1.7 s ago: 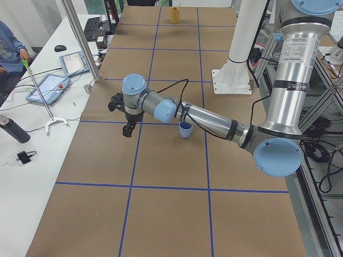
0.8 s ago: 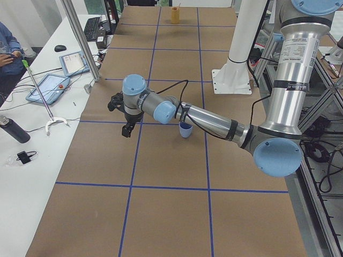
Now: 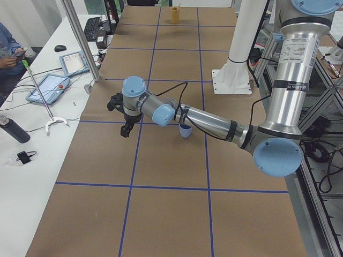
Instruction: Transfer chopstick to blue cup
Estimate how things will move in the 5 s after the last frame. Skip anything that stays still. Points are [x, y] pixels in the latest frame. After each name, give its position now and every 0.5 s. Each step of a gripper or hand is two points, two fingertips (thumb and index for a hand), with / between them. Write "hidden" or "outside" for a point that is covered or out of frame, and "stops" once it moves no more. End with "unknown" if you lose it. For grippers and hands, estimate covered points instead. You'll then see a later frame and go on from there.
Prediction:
blue cup: [185, 130] [185, 130] [185, 130] [185, 130] [185, 130] [185, 129] [185, 129] [185, 129] hidden hidden [153, 68]
hand on the left: [13, 58]/[17, 60] [12, 57]/[18, 62] [11, 57]/[17, 64] [9, 61]/[15, 66] [7, 64]/[12, 69] [6, 67]/[10, 72] outside outside outside outside [20, 60]/[24, 63]
hand on the right: [16, 51]/[19, 55] [16, 51]/[19, 55] [17, 52]/[20, 56] [19, 53]/[23, 57] [21, 53]/[26, 58] stops
robot's left gripper: [127, 136]/[137, 122] [130, 137]/[139, 123] [147, 129]/[152, 115] [170, 125]/[172, 111] [181, 131]/[181, 118] [184, 137]/[184, 124] [185, 140]/[186, 127] [186, 131]/[186, 129] [182, 107]/[182, 106] [166, 81]/[165, 80] [156, 71]/[156, 71]
robot's right gripper: [157, 4]/[156, 0] [158, 4]/outside [158, 5]/[157, 1] [159, 9]/[157, 5] stops

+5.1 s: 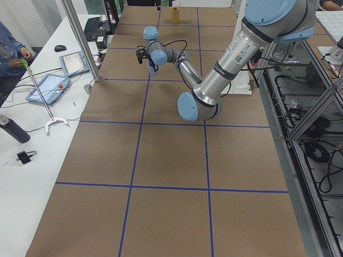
robot's left gripper: [156, 71]/[156, 70] [155, 68]/[155, 68] [152, 71]/[152, 71] [154, 75]/[154, 75] [154, 74]/[154, 69] [154, 76]/[154, 67] [155, 85]/[157, 76] [158, 87]/[158, 77] stops
robot's right gripper: [159, 11]/[157, 7] [159, 10]/[157, 7] [158, 11]/[157, 7] [158, 11]/[157, 7] [157, 11]/[156, 7] [156, 7]/[155, 3] [171, 0]/outside [179, 1]/outside [177, 3]/outside [176, 6]/[180, 2] [177, 7]/[181, 3]

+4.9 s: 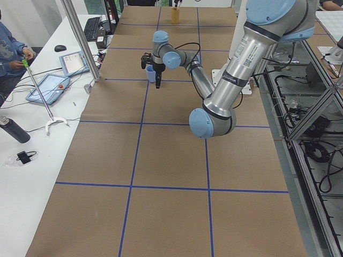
pink chopstick: [176, 12] [176, 13] [176, 13] [176, 12] [175, 11] [176, 7] [178, 3] hidden hidden hidden hidden
robot's right gripper: [176, 7]/[181, 3] [178, 7]/[180, 6] [179, 7]/[180, 6] [179, 6]/[179, 6] [179, 4]/[180, 4] [180, 1]/[180, 1] outside outside outside outside [162, 15]/[163, 15]

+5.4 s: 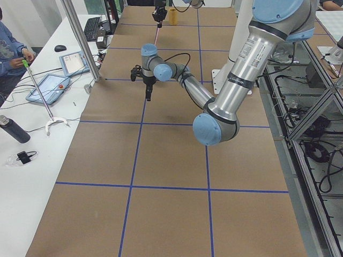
pink chopstick: [156, 36] [154, 43] [152, 49] [152, 56] [154, 62] [156, 67] stops
robot's left gripper: [149, 101]/[151, 91] [147, 108]/[150, 97] [147, 109]/[150, 98] [147, 108]/[150, 98] [147, 109]/[150, 98] [145, 108]/[148, 97] [145, 104]/[147, 93] [143, 111]/[146, 98] [137, 115]/[143, 103] [130, 121]/[138, 109] [129, 119]/[138, 107]
robot's right gripper: [159, 28]/[160, 28] [156, 37]/[157, 37] [153, 40]/[154, 40] [151, 47]/[152, 47] [149, 48]/[155, 45] [150, 32]/[156, 29] [155, 18]/[158, 14] [162, 8]/[162, 4] stops

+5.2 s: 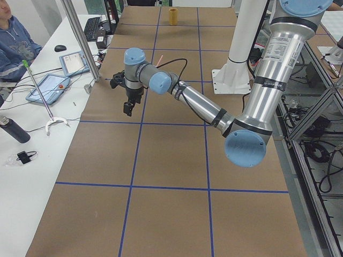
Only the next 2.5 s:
robot's right gripper: [161, 4]/[160, 0] outside outside stops

